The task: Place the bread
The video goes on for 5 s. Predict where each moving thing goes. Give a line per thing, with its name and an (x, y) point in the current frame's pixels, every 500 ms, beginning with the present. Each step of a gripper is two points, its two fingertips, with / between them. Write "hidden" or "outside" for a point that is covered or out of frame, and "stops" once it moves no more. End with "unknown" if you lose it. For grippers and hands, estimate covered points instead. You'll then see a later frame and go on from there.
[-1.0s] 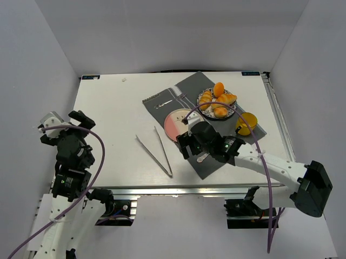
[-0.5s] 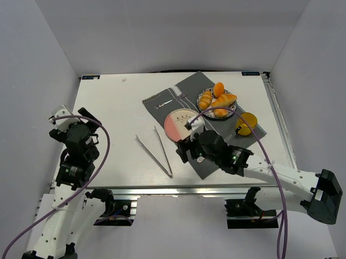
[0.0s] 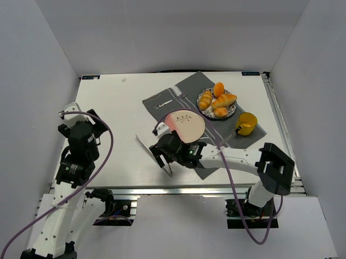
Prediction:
metal tongs: (157, 153) (157, 153) (157, 153) (159, 151) (160, 119) (205, 97) (226, 92) (214, 97) (208, 98) (207, 101) (206, 102)
robot's left gripper: (78, 126)/(97, 116) (75, 127)/(95, 117) (75, 128)/(96, 118) (76, 128)/(96, 118) (76, 128)/(96, 118) (78, 128)/(98, 119) (80, 127)/(100, 118) (82, 129)/(102, 120) stops
robot's right gripper: (159, 157)/(173, 147) (156, 163)/(170, 153) (154, 165)/(167, 155) (158, 159)/(164, 156) (156, 130)/(163, 127) (210, 96)/(219, 97) (219, 97)/(227, 99) (206, 104)/(214, 106) (202, 106)/(212, 108) (202, 109)/(211, 111) (203, 109)/(208, 110)

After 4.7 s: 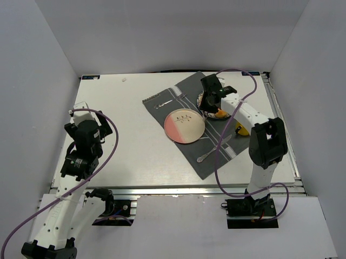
metal tongs: (206, 104) (206, 100) (199, 105) (189, 122) (189, 131) (189, 130) (188, 127) (170, 139) (160, 152) (160, 157) (161, 159)
striped croissant bread: (205, 100) (204, 97) (194, 101) (183, 117) (184, 127) stops
robot's right gripper: (203, 110)/(209, 111) (203, 108)/(208, 109) (201, 106)/(206, 106) (187, 130)/(193, 129) (190, 137)/(195, 136) (189, 136)/(197, 135) (189, 135)/(198, 133) (168, 140)/(175, 136) (160, 160)/(166, 154) (164, 165)/(170, 159) (161, 168)/(173, 156)

